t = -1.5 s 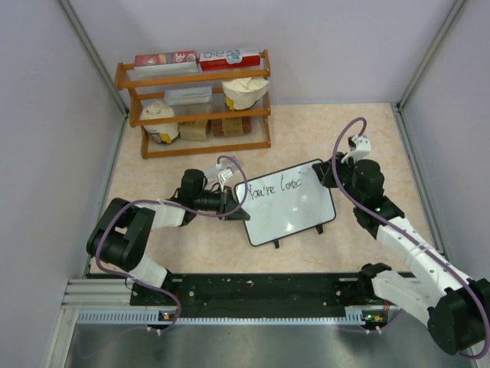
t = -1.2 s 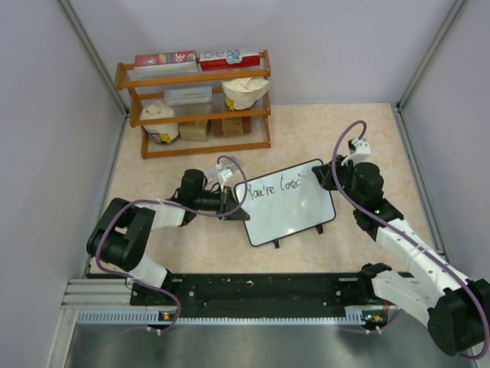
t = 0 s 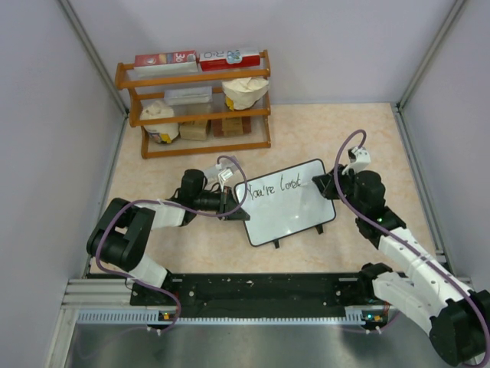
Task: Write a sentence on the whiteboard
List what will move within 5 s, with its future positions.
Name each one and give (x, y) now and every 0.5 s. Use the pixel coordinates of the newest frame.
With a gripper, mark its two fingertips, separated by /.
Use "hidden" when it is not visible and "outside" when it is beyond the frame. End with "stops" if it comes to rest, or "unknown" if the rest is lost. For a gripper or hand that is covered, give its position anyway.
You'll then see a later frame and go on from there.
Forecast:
white marker pen: (314, 179) (317, 179) (319, 177) (319, 176) (319, 179) (319, 181) (311, 184) (294, 193) (278, 202) (271, 204) (270, 206)
robot's right gripper: (315, 177)/(317, 177) (318, 176)/(320, 176) (321, 175)/(323, 175) (321, 173)/(322, 173) (321, 177)/(323, 177) (322, 179)/(324, 179) (308, 182)/(310, 182) (281, 197)/(282, 196) (273, 202)/(275, 202) (271, 201)/(272, 201) (270, 204)/(271, 203)

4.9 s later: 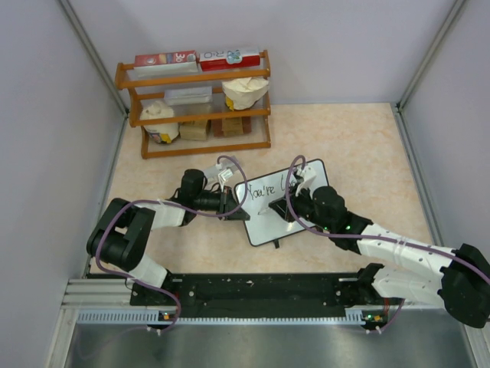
white marker pen: (270, 205) (271, 208) (273, 207) (273, 205) (274, 203) (275, 207) (277, 203) (277, 199) (276, 196) (277, 200) (279, 205)
robot's right gripper: (270, 203)/(271, 203) (272, 208)/(273, 207) (272, 205)/(274, 205) (274, 199)/(275, 198) (274, 201)/(275, 200) (275, 206)/(277, 206) (278, 202)/(279, 202) (275, 193)/(277, 193) (277, 193)/(278, 193) (277, 199)/(279, 198) (279, 203)/(281, 203)

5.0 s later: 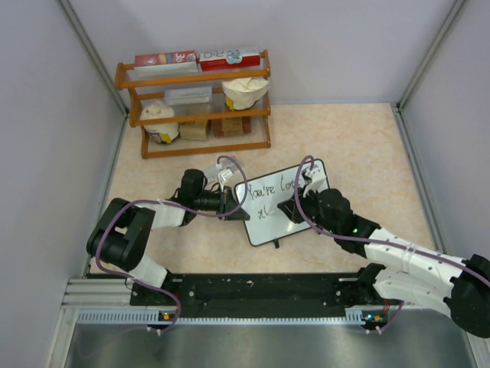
white marker pen: (279, 205) (279, 206) (283, 202) (285, 198) (284, 198) (284, 199) (285, 201) stops
robot's right gripper: (279, 204)/(281, 203) (280, 204)/(282, 204) (284, 200)/(285, 200) (285, 195)/(287, 195) (284, 196)/(285, 195) (285, 201)/(286, 201) (286, 202)/(288, 201) (287, 196)/(288, 195) stops

